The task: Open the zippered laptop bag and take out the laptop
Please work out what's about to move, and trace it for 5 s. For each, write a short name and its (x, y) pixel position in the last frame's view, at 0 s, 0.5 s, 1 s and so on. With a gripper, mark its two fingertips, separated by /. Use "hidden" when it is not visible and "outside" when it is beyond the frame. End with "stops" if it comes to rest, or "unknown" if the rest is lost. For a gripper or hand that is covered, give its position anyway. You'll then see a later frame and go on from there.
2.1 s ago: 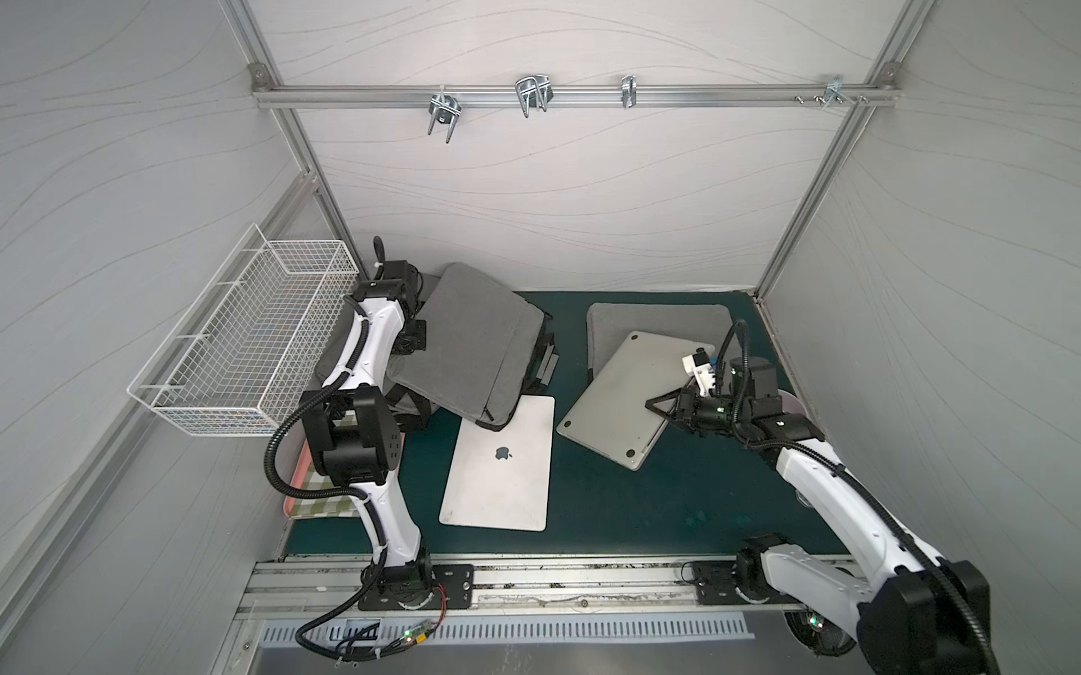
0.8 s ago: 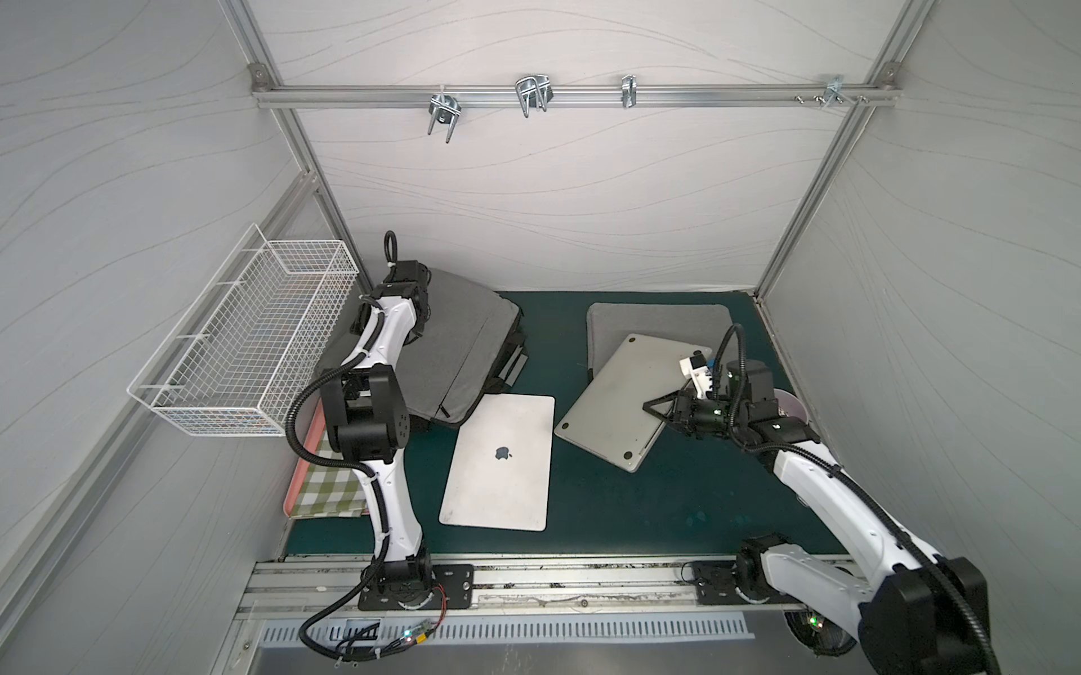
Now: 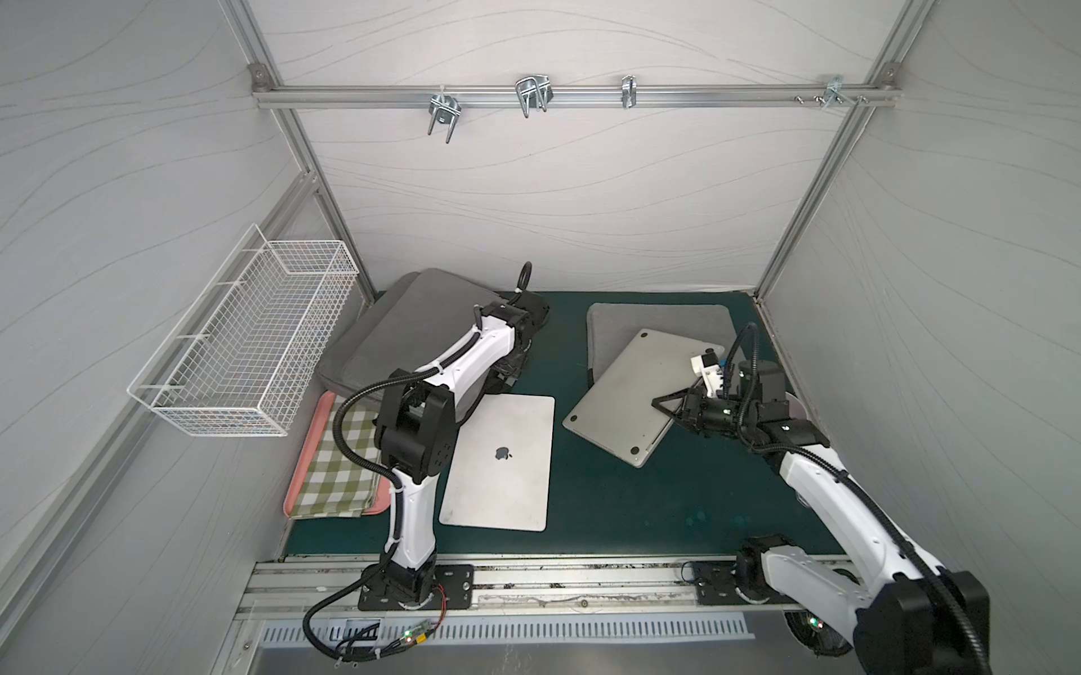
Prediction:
silver laptop: (640, 395) (638, 397) (638, 397) (638, 397) (629, 400) (620, 400) (612, 368) (604, 344) (601, 337) (600, 336) (591, 344)
robot's left gripper: (476, 355)/(503, 368) (472, 359)/(493, 375) (448, 351)/(467, 364) (431, 341)/(452, 354) (449, 342)/(478, 351) (514, 385)/(546, 384) (548, 376)/(566, 368) (556, 352)/(564, 343) (570, 343)/(572, 338) stops
robot's right gripper: (654, 401)/(657, 404) (654, 402)/(657, 405) (653, 404)/(657, 407) (653, 404)/(657, 407) (644, 406)/(648, 408) (638, 407)/(641, 409) (635, 378)/(636, 379) (633, 354)/(632, 355) (632, 346)/(631, 347) (631, 348)/(630, 349) (635, 354)/(636, 354)

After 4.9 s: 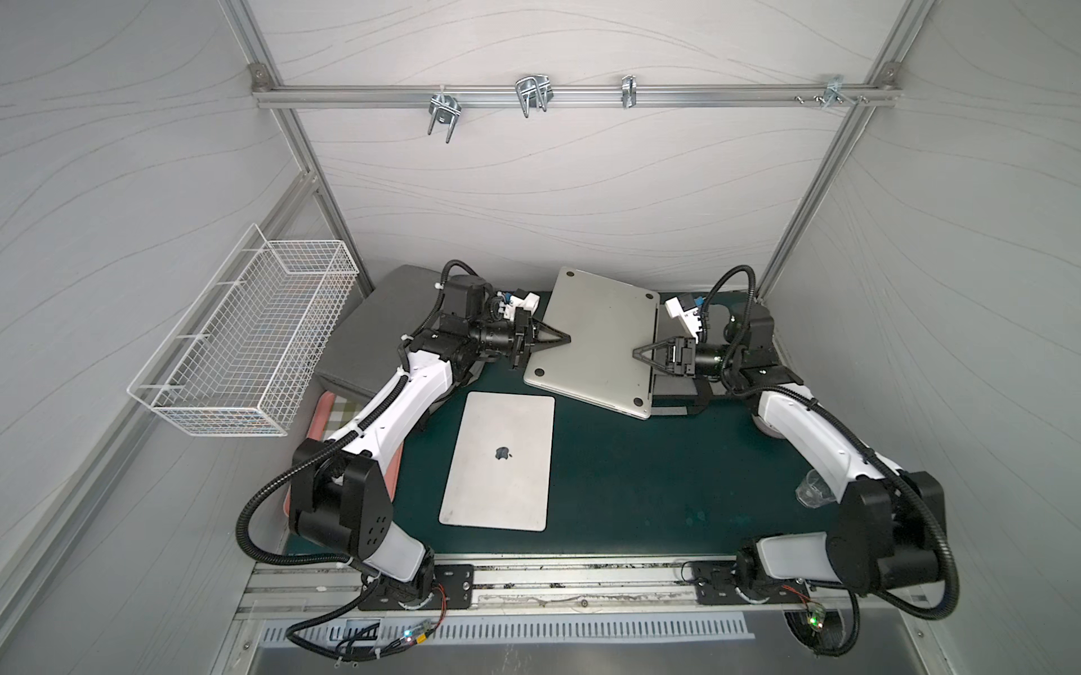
silver laptop: (593, 341) (581, 361) (559, 356) (553, 355) (551, 357) (556, 364) (575, 377) (602, 387) (612, 400) (606, 406) (603, 411)
robot's left gripper: (569, 345)/(570, 342) (557, 359)/(559, 356) (539, 356)/(543, 352) (541, 361)/(544, 358) (544, 363)/(548, 359) (546, 363)/(550, 359) (550, 359)/(564, 343) (551, 348)/(571, 336) (547, 354)/(560, 375) (566, 367)/(568, 395) (573, 381)/(572, 401)
robot's right gripper: (633, 353)/(634, 353) (650, 359)/(662, 351) (619, 410)/(635, 377) (561, 429)/(578, 390) (559, 399)/(572, 381) (568, 385)/(571, 381) (584, 380)/(587, 376) (608, 373)/(612, 368) (623, 380)/(625, 376) stops

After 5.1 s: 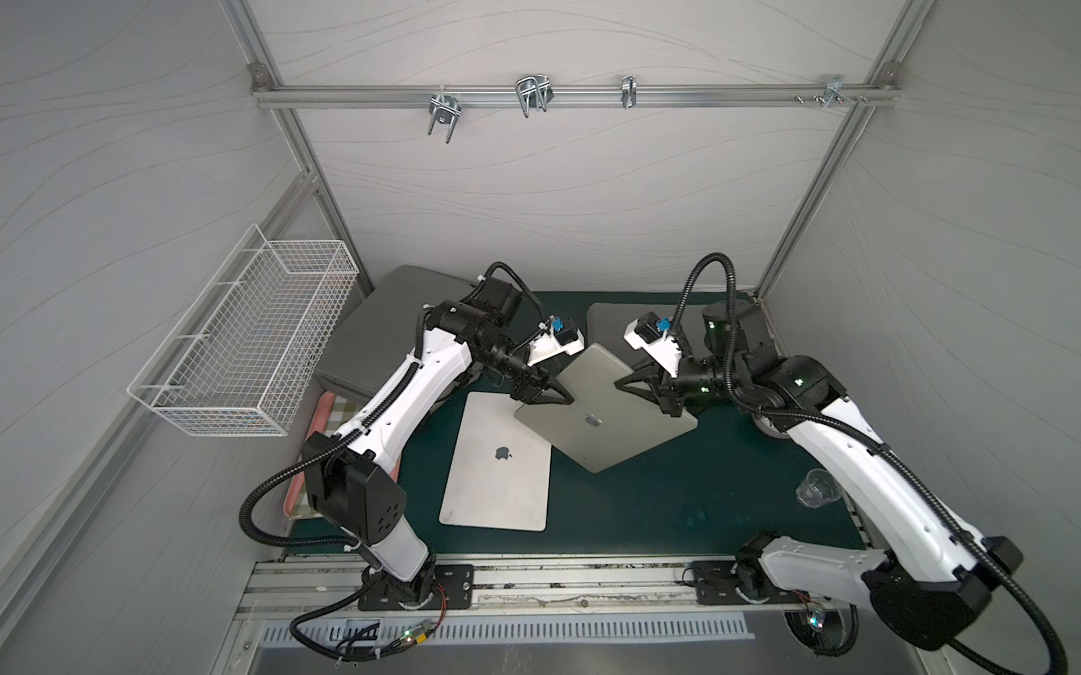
silver laptop: (603, 412) (604, 417) (605, 422) (604, 426) (604, 433) (610, 449) (611, 437) (614, 427) (617, 417) (621, 410) (628, 426)
robot's left gripper: (574, 382)/(573, 400) (579, 389)/(578, 395) (582, 391)/(581, 396) (586, 392)/(586, 394) (585, 392)/(586, 393) (590, 410)/(592, 410) (584, 404)/(586, 403) (579, 391)/(581, 389) (581, 386)/(582, 384) (581, 388)/(583, 383) (567, 398)/(576, 388)
robot's right gripper: (618, 379)/(619, 375) (620, 375)/(621, 371) (626, 371)/(627, 367) (627, 371)/(629, 368) (626, 371)/(628, 368) (622, 355)/(631, 345) (651, 346)/(673, 339) (655, 405)/(672, 416) (648, 415)/(650, 424) (646, 406)/(646, 409) (654, 420)/(655, 422)

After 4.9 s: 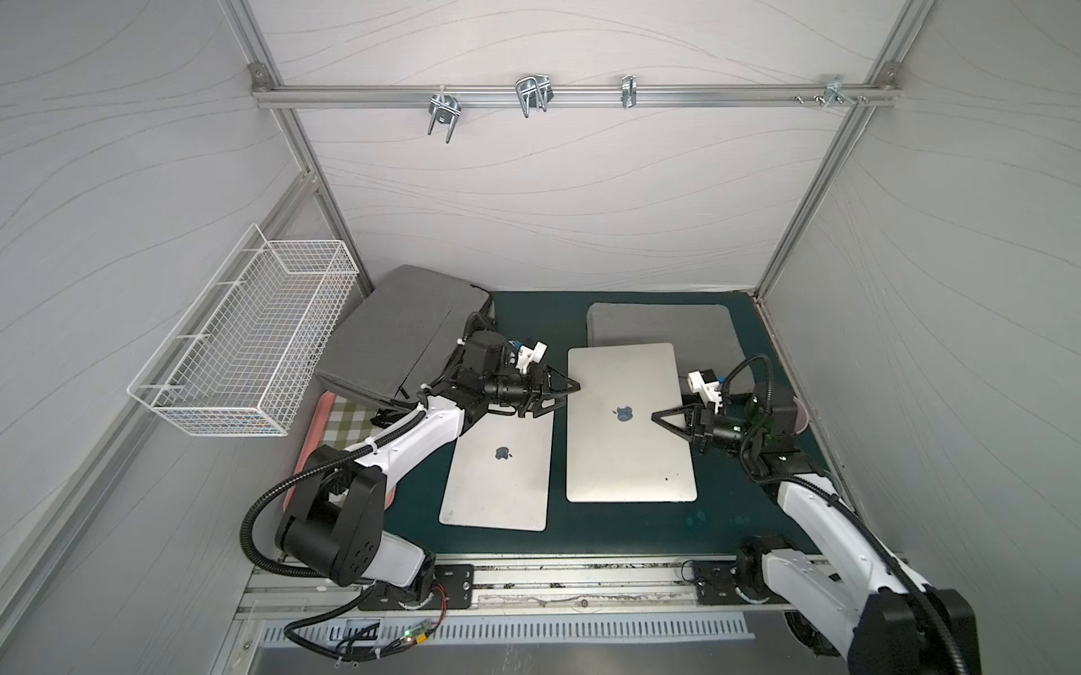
silver laptop: (628, 420) (628, 462) (615, 465) (606, 466) stops
robot's left gripper: (570, 398)/(578, 387) (550, 404)/(563, 395) (544, 405)/(558, 396) (543, 407)/(557, 398) (543, 410)/(556, 401) (543, 412)/(556, 403) (548, 411)/(562, 401) (555, 405)/(569, 396) (557, 405)/(570, 396) (559, 399)/(572, 390) (571, 382)/(586, 374)
robot's right gripper: (654, 416)/(654, 418) (650, 454)/(651, 456) (635, 460)/(636, 462) (624, 460)/(627, 463) (627, 462)/(637, 470) (638, 451)/(656, 462) (660, 404)/(682, 421) (656, 386)/(671, 408) (658, 371)/(664, 388) (662, 371)/(662, 372) (659, 367)/(660, 368)

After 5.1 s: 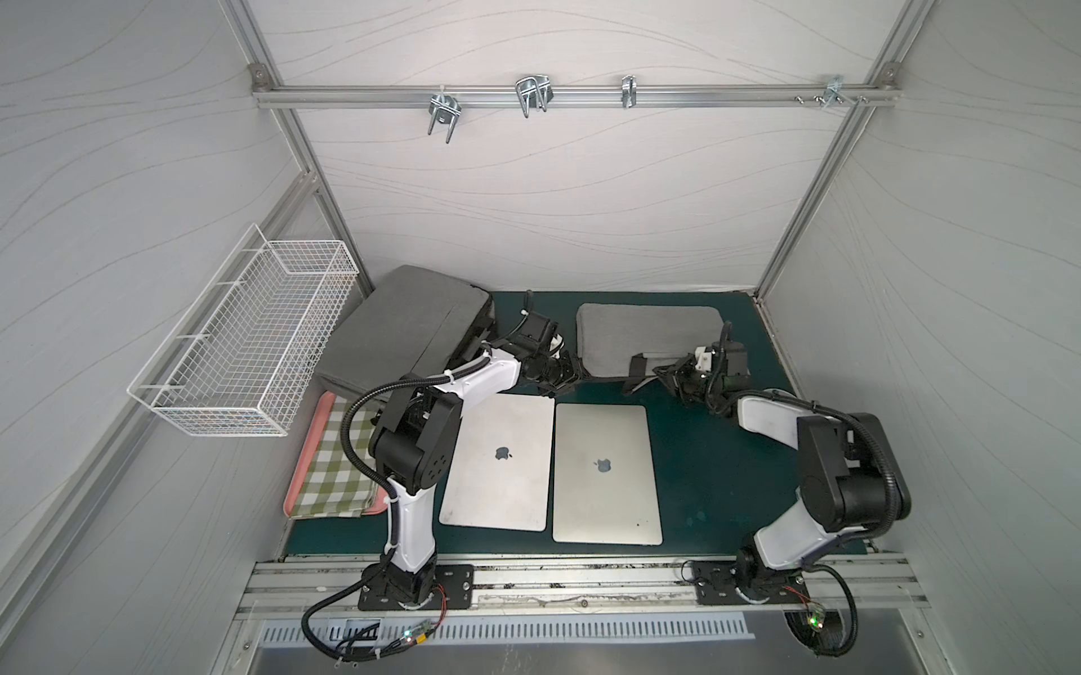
slim gray laptop bag with dark handles: (654, 344) (644, 354) (641, 356) (628, 355) (609, 353) (592, 351) stops
robot's left gripper: (575, 386)/(591, 377) (576, 395)/(591, 384) (580, 389)/(586, 384) (561, 376)/(562, 375) (533, 356)/(534, 356) (502, 356)/(515, 349) (516, 338)/(535, 337) (571, 369)/(581, 387) (572, 369)/(574, 390) (574, 379)/(575, 400) (574, 378)/(574, 384)
robot's right gripper: (655, 369)/(655, 371) (648, 383)/(649, 384) (645, 385)/(646, 387) (633, 394)/(639, 406) (677, 393)/(694, 403) (673, 392)/(692, 400) (672, 391)/(697, 397) (677, 384)/(709, 381) (677, 385)/(710, 382) (675, 390)/(708, 388) (672, 396)/(704, 396)

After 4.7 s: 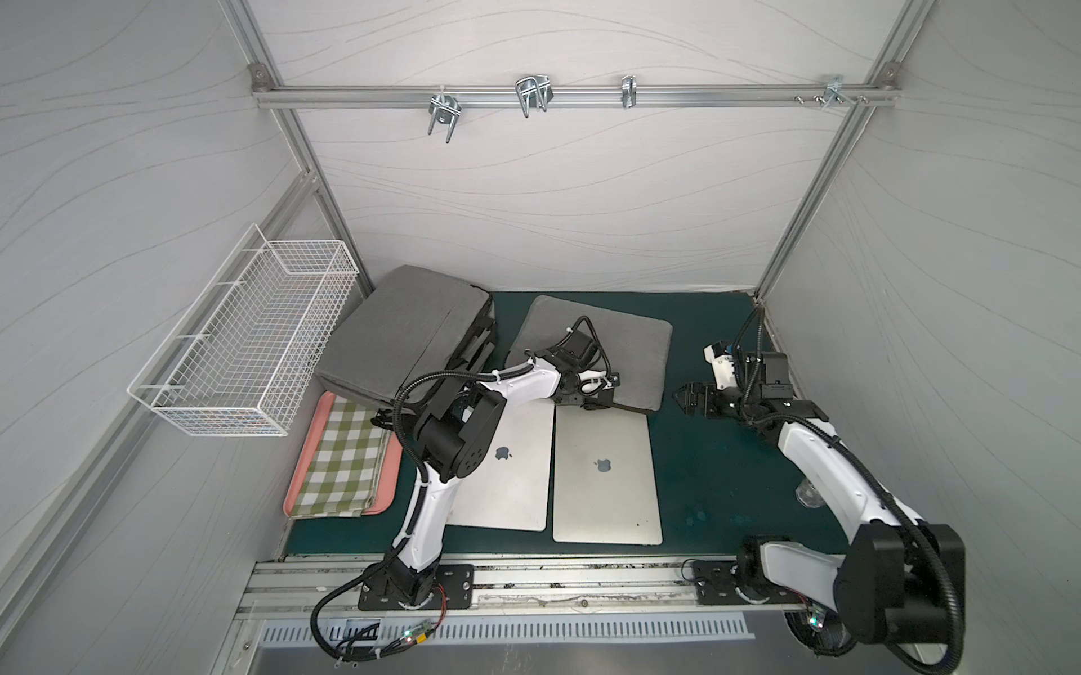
slim gray laptop bag with dark handles: (591, 353) (591, 346) (583, 353) (575, 349) (568, 345) stops
robot's left gripper: (573, 375)/(573, 395) (574, 378)/(574, 379) (557, 378)/(557, 378) (544, 363)/(544, 364) (540, 358)/(540, 359) stops
robot's right gripper: (674, 394)/(707, 392) (670, 397)/(700, 397) (650, 395)/(670, 394) (632, 408)/(643, 407) (619, 398)/(627, 396) (615, 388)/(619, 385) (618, 387)/(620, 383) (622, 386)/(625, 382) (632, 386)/(637, 383) (623, 382)/(626, 381) (624, 378)/(624, 378)

